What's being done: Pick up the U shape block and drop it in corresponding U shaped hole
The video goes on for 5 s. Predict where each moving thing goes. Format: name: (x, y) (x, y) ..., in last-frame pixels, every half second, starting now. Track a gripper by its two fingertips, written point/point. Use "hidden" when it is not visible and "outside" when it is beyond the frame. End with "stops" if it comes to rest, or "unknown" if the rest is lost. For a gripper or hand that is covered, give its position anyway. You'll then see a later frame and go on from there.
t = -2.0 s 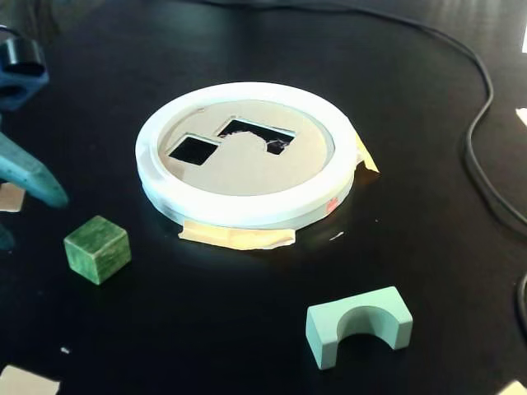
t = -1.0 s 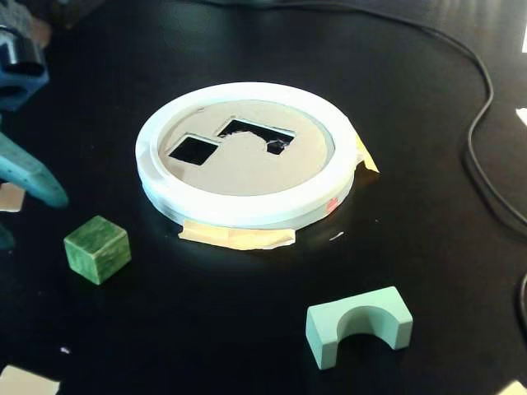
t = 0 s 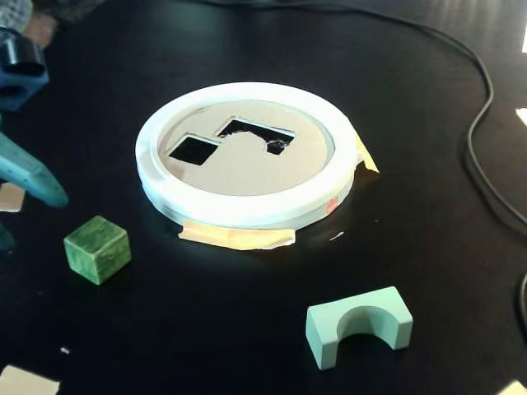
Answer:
mint green U-shaped block: (359, 323) (359, 323) (359, 323) (359, 323) (359, 323) (359, 323) (355, 318) (345, 297) (334, 268) (283, 175) (267, 107)
gripper: (8, 269)/(58, 254) (18, 273)/(67, 255) (92, 217)/(105, 188) (185, 181)/(207, 194) (341, 245)/(373, 283) (353, 305)/(383, 350) (352, 307)/(366, 327) (351, 306)/(351, 306) (357, 281)/(357, 281) (257, 105)/(257, 105) (248, 68)/(248, 68)

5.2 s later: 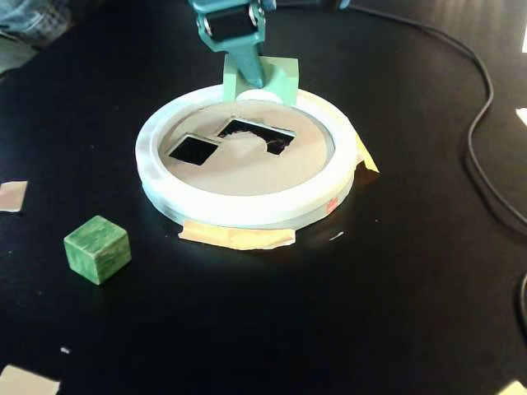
mint green U-shaped block: (260, 79) (264, 99) (260, 118) (248, 121) (252, 123) stops
gripper: (264, 80)/(264, 80) (276, 92)/(276, 92) (266, 117)/(266, 117) (256, 122)/(255, 122) (260, 114)/(254, 133) (225, 71)/(226, 89) (214, 89)/(237, 98) (227, 84)/(252, 90) (221, 101)/(246, 107) (238, 97)/(263, 102) (231, 109)/(256, 115)

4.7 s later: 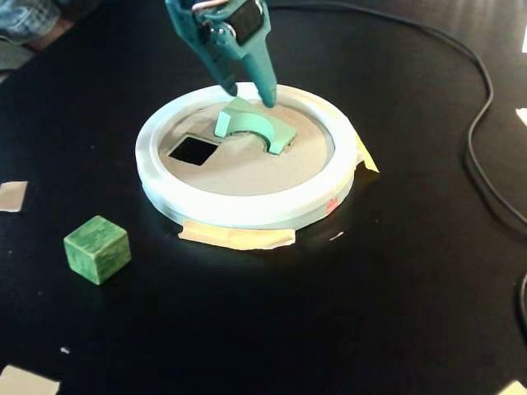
gripper: (236, 100)/(261, 106) (231, 109)/(256, 115) (247, 119)/(273, 124) (255, 110)/(282, 113) (242, 126)/(269, 130) (239, 127)/(265, 130) (250, 121)/(273, 120) (259, 112)/(280, 109) (259, 120)/(279, 118) (247, 130)/(266, 131) (226, 106)/(239, 107)

